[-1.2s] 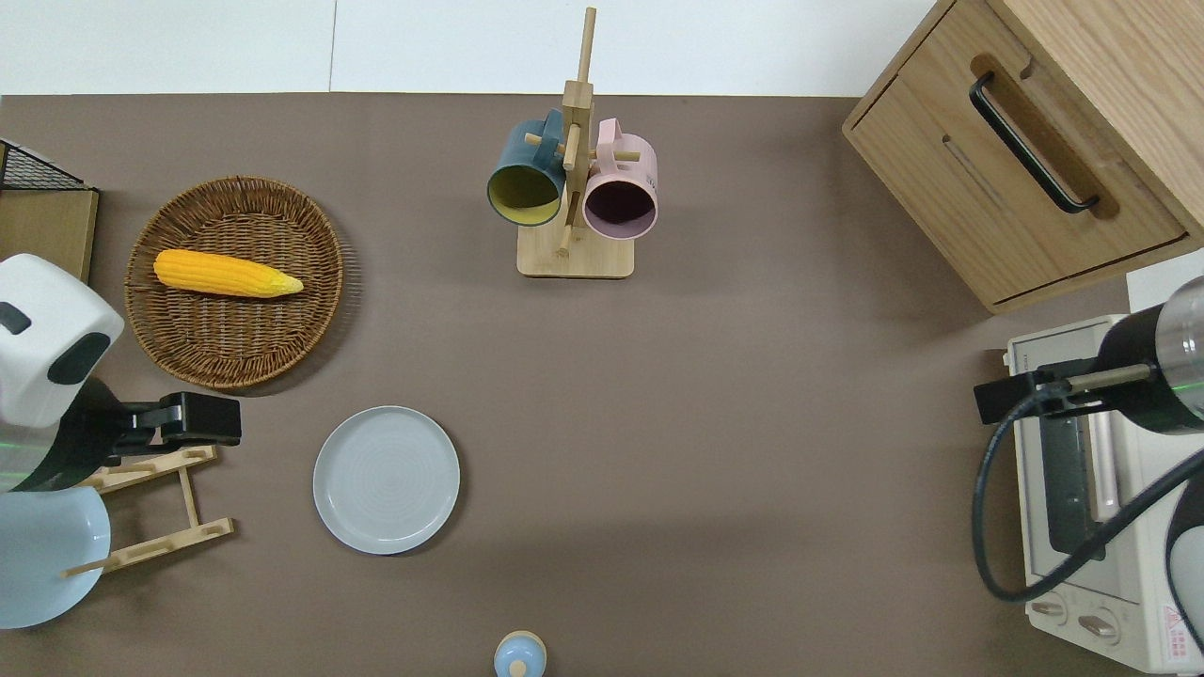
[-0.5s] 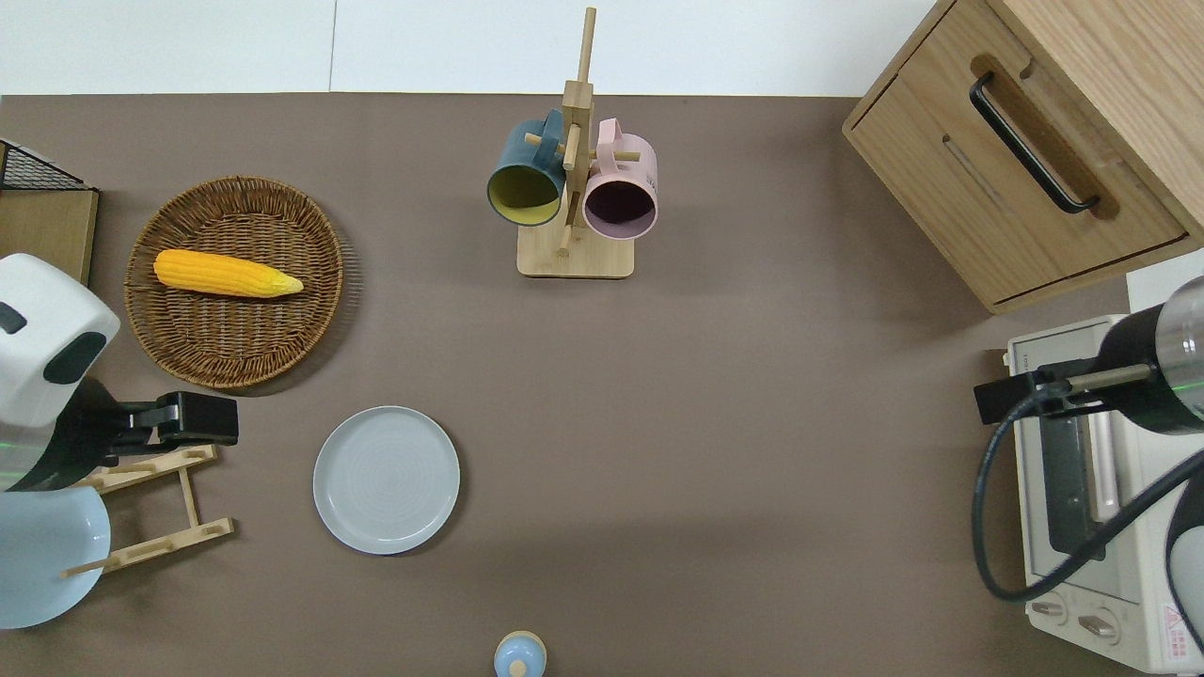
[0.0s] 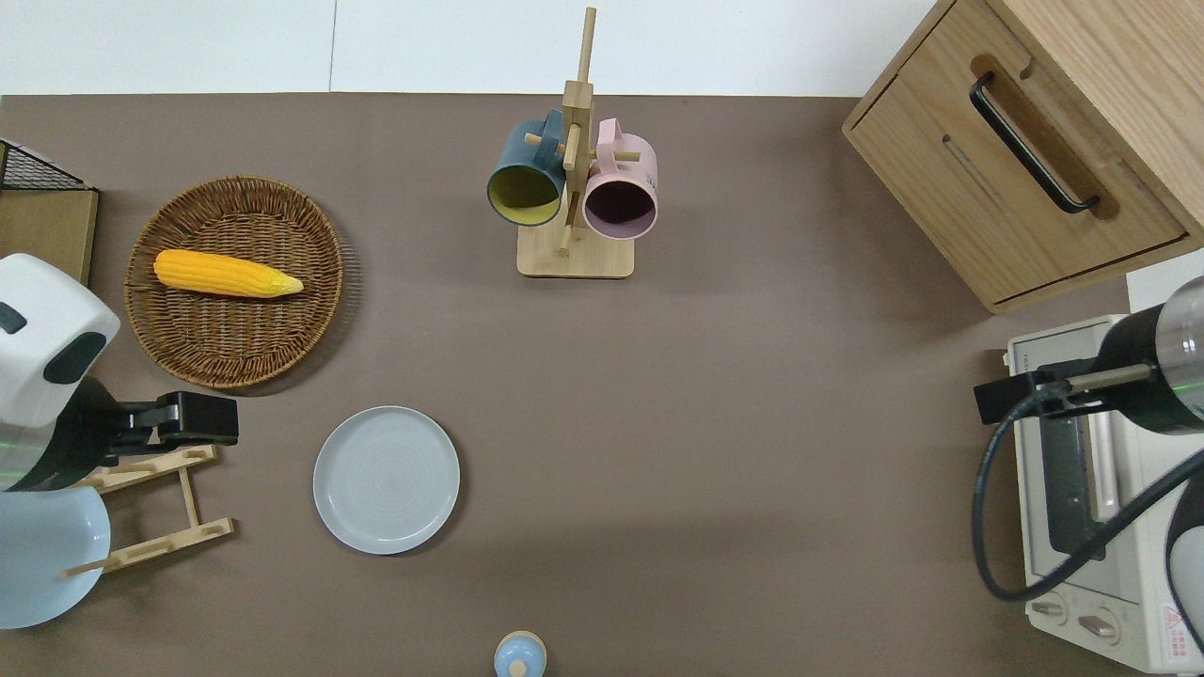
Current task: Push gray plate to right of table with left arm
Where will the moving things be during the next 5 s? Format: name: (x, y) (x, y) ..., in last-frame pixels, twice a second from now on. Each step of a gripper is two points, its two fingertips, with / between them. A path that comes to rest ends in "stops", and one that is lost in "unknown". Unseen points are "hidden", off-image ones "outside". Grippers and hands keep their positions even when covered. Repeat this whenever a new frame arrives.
gray plate: (386, 480) (386, 480) (386, 480) (386, 480) (386, 480) (386, 480) (386, 480) (386, 480) (386, 480) (403, 477) (431, 474)
robot's left gripper: (230, 434)/(119, 455) (236, 435)/(126, 455) (269, 439)/(157, 456) (260, 438)/(149, 456) (238, 442)/(133, 463) (266, 450)/(172, 468) (307, 469)/(228, 485) (325, 482)/(253, 497) (345, 487)/(282, 499) (337, 491)/(316, 495) (354, 488)/(348, 490)

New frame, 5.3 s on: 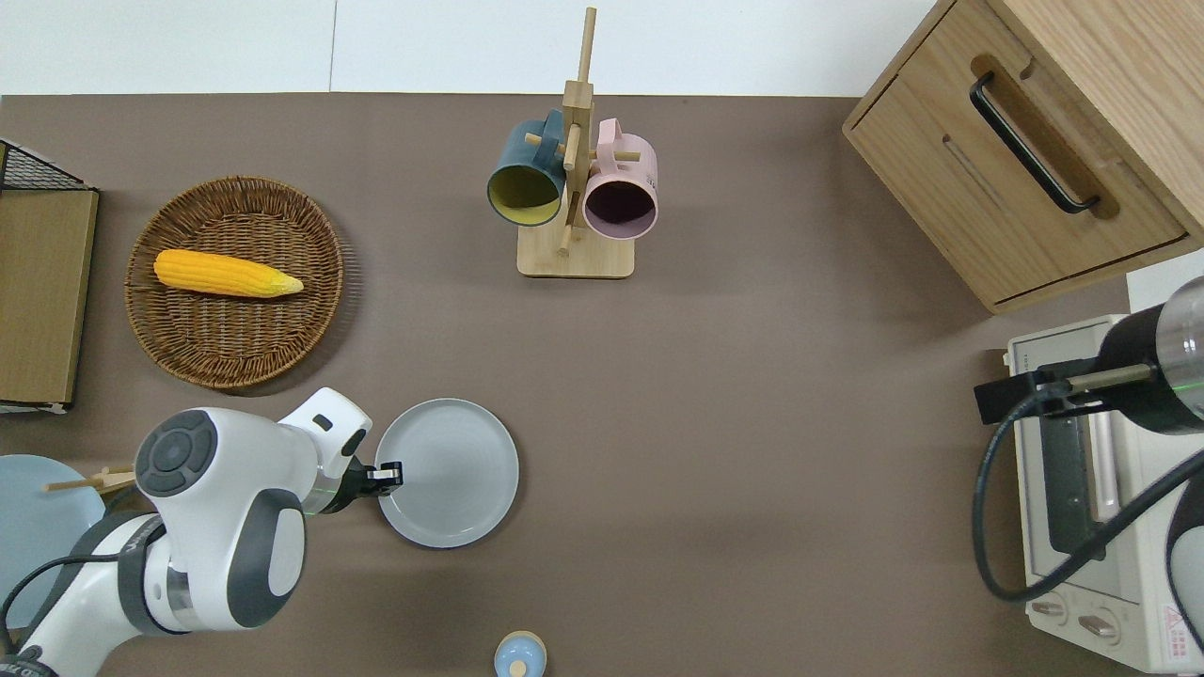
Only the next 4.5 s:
gray plate: (446, 472) (529, 485) (602, 490) (661, 491) (696, 491) (723, 489) stops
robot's left gripper: (382, 488)/(380, 489) (464, 504)/(462, 505) (546, 513)/(544, 514) (600, 513)/(598, 514) (634, 514)/(631, 514) (665, 510)/(658, 513) (665, 494)/(609, 504) (547, 470)/(475, 472) (384, 457)/(299, 462) (308, 450)/(205, 461)

